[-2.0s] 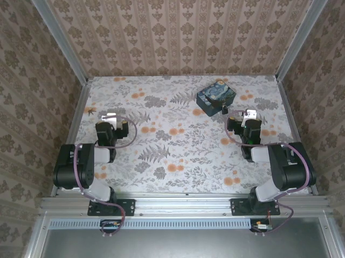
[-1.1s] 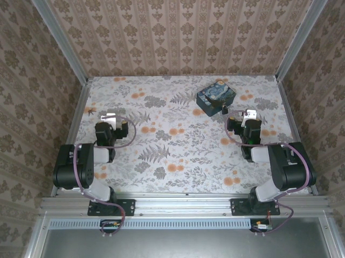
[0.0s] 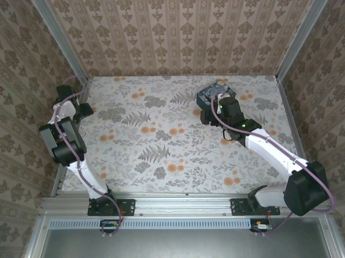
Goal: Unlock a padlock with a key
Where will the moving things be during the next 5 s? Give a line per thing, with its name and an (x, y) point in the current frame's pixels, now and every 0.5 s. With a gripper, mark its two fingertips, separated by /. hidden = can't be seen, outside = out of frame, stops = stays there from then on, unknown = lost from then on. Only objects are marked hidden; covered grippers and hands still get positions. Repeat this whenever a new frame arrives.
small keys on a ring: (91, 112) (91, 112) (91, 112) (92, 112) (94, 112) hidden hidden hidden hidden (219, 154) (219, 154)
robot's left gripper: (78, 119)/(89, 112) (85, 110)/(92, 105) (88, 106)/(94, 103) (91, 109)/(95, 106) (94, 109)/(96, 108) (104, 110)/(104, 110) (175, 115)/(175, 115) (222, 146)/(222, 147) (215, 149)/(222, 152) (188, 95)/(199, 95) (189, 95)/(199, 94)
robot's right gripper: (205, 113)/(221, 112) (199, 116)/(214, 115) (198, 116)/(213, 115) (197, 115)/(212, 114) (197, 115)/(211, 114) (198, 114)/(212, 114) (224, 116)/(239, 119) (248, 124)/(261, 131) (243, 126)/(255, 133) (223, 107)/(237, 115) (215, 96)/(229, 105)

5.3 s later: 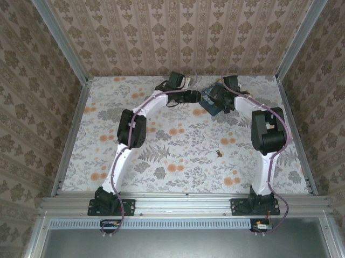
blue Starry Night box: (216, 98) (213, 95) (190, 110) (168, 127) stops
small black padlock: (226, 110) (227, 105) (208, 115) (183, 136) (183, 136) hidden hidden hidden hidden hidden hidden
small keys on a ring: (219, 154) (219, 154) (219, 154) (219, 154) (219, 154) (219, 154) (216, 153) (212, 153) stops
robot's left gripper: (190, 99)/(201, 98) (191, 86)/(202, 86) (174, 100)/(185, 100) (158, 112)/(170, 112) (165, 118)/(179, 121) (178, 136)/(191, 141) (179, 136)/(192, 140) (181, 136)/(194, 141) (184, 138)/(197, 141) (181, 138)/(194, 141) (176, 138)/(189, 142)
robot's right gripper: (216, 92)/(230, 101) (215, 89)/(227, 95) (192, 105)/(204, 108) (171, 122)/(184, 127) (214, 130)/(223, 134) (217, 150)/(225, 152) (219, 153)/(222, 154) (218, 153)/(218, 153) (212, 152)/(219, 154) (212, 149)/(218, 154) (211, 146)/(215, 154)

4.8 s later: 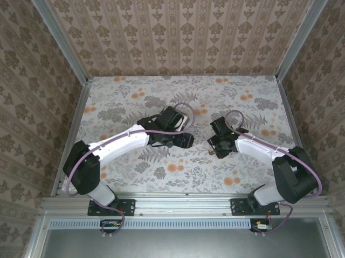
small keys on a ring: (212, 153) (212, 153) (212, 153) (214, 150) (211, 144) (210, 141) (210, 142) (209, 142) (209, 142) (210, 143) hidden
robot's left gripper: (179, 138)/(191, 142) (171, 137)/(184, 140) (166, 134)/(179, 138) (163, 134)/(176, 137) (170, 133)/(183, 137) (171, 128)/(183, 130) stops
robot's right gripper: (211, 144)/(216, 152) (212, 148)/(215, 156) (214, 153)/(216, 156) (217, 148)/(217, 148) (216, 138)/(216, 138) (211, 134)/(216, 135) (204, 135)/(210, 136) (207, 139)/(210, 139) (206, 139)/(210, 140) (209, 139)/(209, 139) (205, 140)/(205, 140)

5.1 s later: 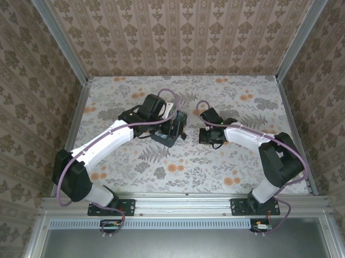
small keys on a ring: hidden (198, 135) (191, 133) (185, 131) (180, 130) (179, 129) (178, 129) (173, 130) (172, 128) stops
robot's left gripper: (169, 126)/(182, 128) (170, 129)/(177, 128) (176, 126)/(179, 125) (178, 124)/(180, 124) (177, 124)/(179, 123) (177, 123)/(178, 123) (177, 123)/(177, 123) (170, 122)/(170, 122) stops
robot's right gripper: (204, 139)/(204, 139) (196, 130)/(196, 130) (185, 130)/(185, 130) (181, 128)/(181, 128) (180, 126)/(180, 126) (179, 124)/(179, 124) (178, 124)/(178, 124) (179, 127)/(184, 123) (177, 132)/(183, 124) (172, 132)/(178, 123) (169, 129)/(175, 120)

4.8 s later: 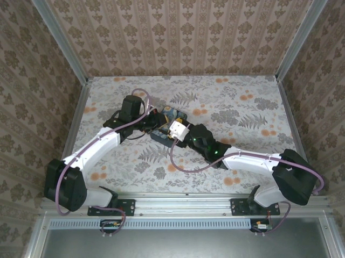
small keys on a ring: (170, 127) hidden hidden hidden hidden hidden hidden (184, 139) stops
robot's left gripper: (168, 121)/(168, 121) (169, 120)/(169, 120) (169, 120)/(169, 120) (170, 120)/(170, 120) (168, 121)/(171, 117) (167, 120)/(171, 118) (177, 126)/(178, 126) (177, 128)/(179, 129) (182, 130)/(183, 130) stops
robot's right gripper: (170, 129)/(176, 120) (169, 129)/(173, 122) (171, 126)/(173, 122) (172, 124)/(173, 122) (173, 123)/(173, 123) (187, 123)/(187, 123) (183, 139)/(183, 139) (183, 136)/(183, 136) (183, 136)/(183, 136) (182, 136)/(182, 136) (183, 134)/(184, 132)

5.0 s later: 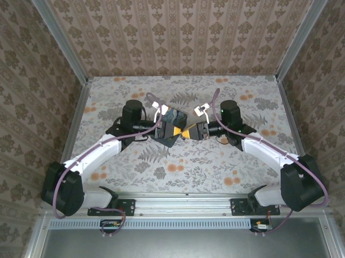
small keys on a ring: (182, 137) (181, 134) (181, 134) (181, 135) (180, 135) (187, 133) (204, 127) (222, 122) (227, 122) (228, 122) (230, 123)
robot's left gripper: (180, 131)/(180, 131) (180, 128)/(180, 128) (179, 127)/(179, 127) (179, 127)/(179, 127) (178, 127)/(178, 127) (171, 126)/(175, 125) (173, 130)/(178, 141) (193, 130)/(190, 141) (189, 132)/(184, 143) (186, 133)/(181, 142) (186, 133)/(183, 140)
robot's right gripper: (183, 134)/(184, 132) (182, 130)/(183, 129) (182, 130)/(183, 129) (182, 130)/(182, 129) (180, 131)/(180, 130) (184, 133)/(184, 133) (207, 126)/(207, 126) (226, 122)/(226, 122) (233, 124)/(233, 124) stops

